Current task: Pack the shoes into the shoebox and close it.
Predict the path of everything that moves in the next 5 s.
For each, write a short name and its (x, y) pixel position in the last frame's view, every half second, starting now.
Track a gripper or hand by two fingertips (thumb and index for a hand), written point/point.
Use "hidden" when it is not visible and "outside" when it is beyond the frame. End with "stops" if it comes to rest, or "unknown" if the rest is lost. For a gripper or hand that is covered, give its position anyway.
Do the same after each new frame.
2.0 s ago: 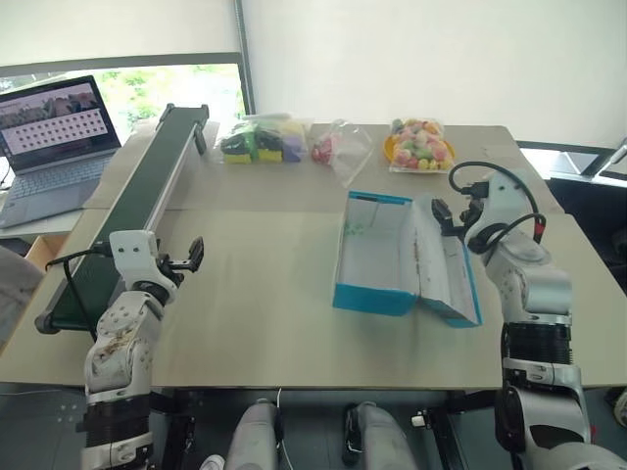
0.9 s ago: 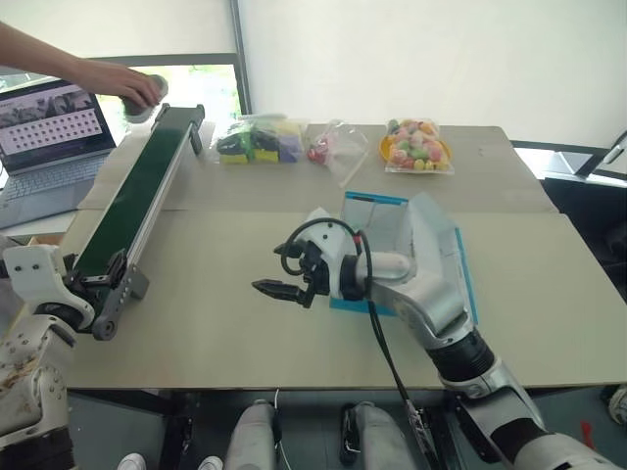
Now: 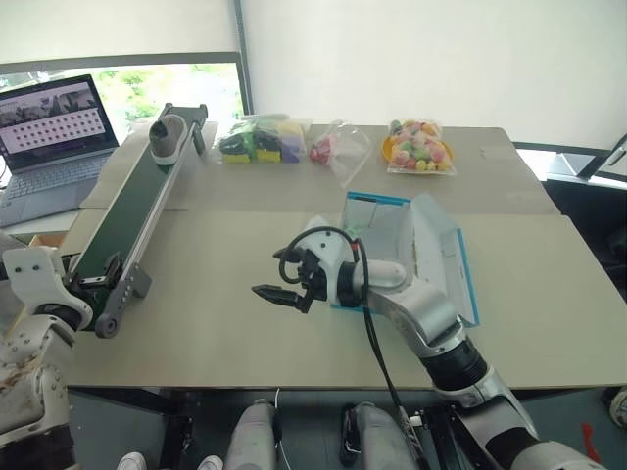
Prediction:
gray shoe with white sole: (168, 139) (153, 164) (136, 196) (116, 234) (122, 229) (189, 195) (261, 186) (267, 189) (272, 187) (273, 184) (287, 164)
left gripper: (120, 254)/(68, 258) (128, 260)/(76, 257) (131, 264)/(78, 258) (134, 264)/(81, 259) (137, 253)/(95, 248) (200, 227)/(165, 225) (269, 220)/(240, 218) (274, 222)/(244, 221) (278, 221)/(248, 220) (280, 221)/(250, 219) (297, 235)/(264, 224)
right gripper: (252, 288)/(273, 256) (254, 286)/(275, 254) (257, 298)/(277, 262) (256, 297)/(276, 262) (256, 279)/(278, 243) (272, 230)/(289, 217) (287, 176)/(297, 189) (279, 174)/(292, 189) (276, 182)/(289, 193) (282, 187)/(291, 194) (298, 169)/(306, 175)

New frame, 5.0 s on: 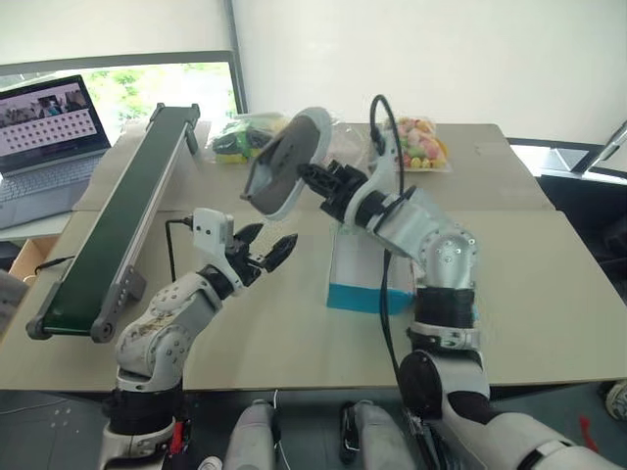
gray shoe with white sole: (287, 164) (382, 225) (388, 257) (380, 258) (380, 258) hidden (380, 258) stops
gray shoe with white sole: hidden hidden hidden hidden hidden (123, 88) (171, 120) (158, 145) (145, 170) (127, 204) (115, 233)
left gripper: (297, 235)/(264, 224) (303, 250)/(269, 236) (300, 255)/(266, 242) (292, 248)/(258, 236) (163, 224)/(110, 226) (140, 241)/(89, 244) (142, 244)/(90, 247) (141, 248)/(90, 249) (140, 251)/(89, 252) (132, 253)/(81, 253) (133, 258)/(87, 258)
right gripper: (298, 169)/(306, 175) (392, 223)/(398, 215) (396, 254)/(401, 245) (371, 197)/(378, 192) (287, 247)/(304, 219) (271, 277)/(292, 242) (270, 275)/(292, 242) (270, 277)/(292, 245) stops
human hand: outside outside outside outside outside (114, 98)/(127, 87) (137, 116)/(148, 100) outside outside outside outside

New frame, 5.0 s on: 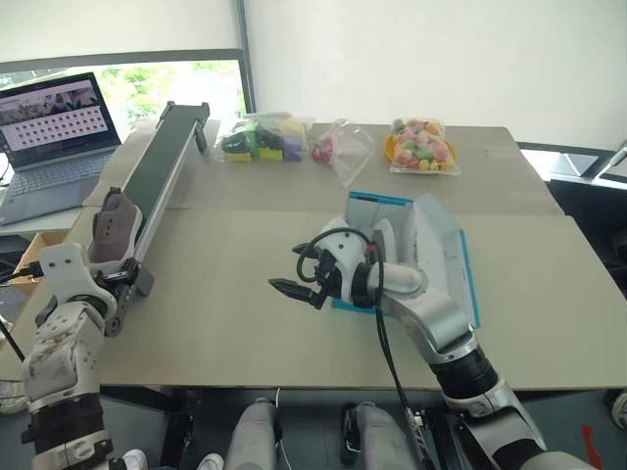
gray shoe with white sole: (115, 233) (131, 198) (258, 183) (292, 192) (298, 191) (328, 210) (358, 228) (365, 240) (362, 243) stops
left gripper: (133, 258)/(87, 258) (149, 225)/(108, 227) (261, 216)/(233, 216) (297, 225)/(267, 225) (298, 224)/(267, 224) (302, 234)/(270, 231) (306, 244)/(273, 239) (308, 248)/(275, 243) (310, 250)/(277, 244) (313, 250)/(280, 244) (314, 264)/(287, 244)
right gripper: (268, 281)/(292, 249) (272, 259)/(299, 235) (265, 207)/(278, 205) (294, 174)/(305, 186) (315, 184)/(322, 187) (343, 198)/(351, 190) (370, 212)/(380, 193) (373, 219)/(384, 197) (366, 212)/(378, 197) (368, 204)/(379, 197) (400, 241)/(411, 237)

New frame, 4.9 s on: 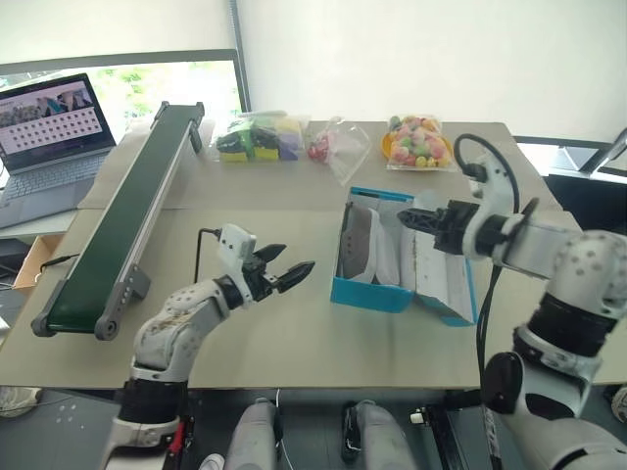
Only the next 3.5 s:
blue shoebox with hinged lid: (406, 256) (406, 256) (406, 256) (416, 246) (407, 235) (379, 234) (381, 243) (378, 243)
left gripper: (315, 261)/(286, 245) (312, 272)/(292, 240) (312, 271)/(293, 238) (312, 270)/(294, 238) (312, 270)/(294, 237) (312, 269)/(294, 237) (311, 270)/(291, 239) (303, 273)/(281, 243)
right gripper: (398, 216)/(409, 212) (407, 338)/(418, 335) (416, 339)/(426, 338) (445, 299)/(457, 296) (455, 243)/(466, 243) (383, 197)/(394, 199) (348, 217)/(351, 208) (342, 222)/(345, 212)

